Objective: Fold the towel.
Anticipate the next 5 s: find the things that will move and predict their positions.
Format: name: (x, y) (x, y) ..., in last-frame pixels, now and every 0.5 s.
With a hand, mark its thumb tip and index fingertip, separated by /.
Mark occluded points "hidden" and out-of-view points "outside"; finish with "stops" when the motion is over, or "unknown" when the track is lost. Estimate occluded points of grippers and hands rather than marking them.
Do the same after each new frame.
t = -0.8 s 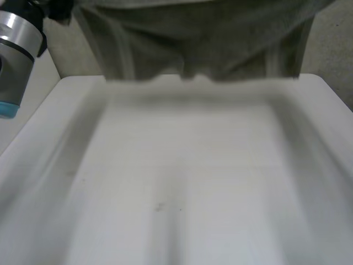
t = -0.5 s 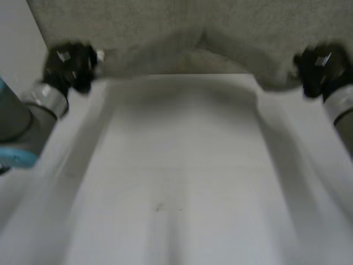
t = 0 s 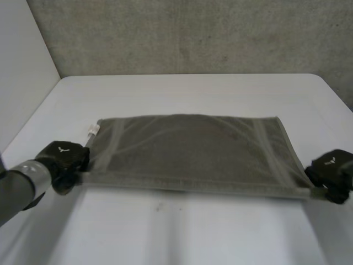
gray towel: (193, 155) (199, 159) (202, 156) (203, 154) (201, 153) (200, 151) (200, 152) (219, 155) (233, 160) (210, 160) (206, 161)
left robot hand: (77, 179)/(85, 168) (87, 154)/(95, 144) (98, 139)/(112, 113) (97, 140)/(112, 108) (92, 142)/(105, 115) (91, 157)/(106, 129) (85, 186)/(103, 154) (73, 195)/(93, 156) (70, 187)/(91, 140) (98, 169)/(117, 123) (158, 157)/(176, 113)
right robot hand: (327, 194)/(313, 181) (317, 159)/(306, 148) (305, 138)/(292, 116) (299, 138)/(283, 102) (292, 161)/(277, 130) (292, 182)/(278, 158) (304, 176)/(293, 156) (309, 168)/(301, 155) outside (204, 145)/(188, 123) (248, 182)/(228, 142)

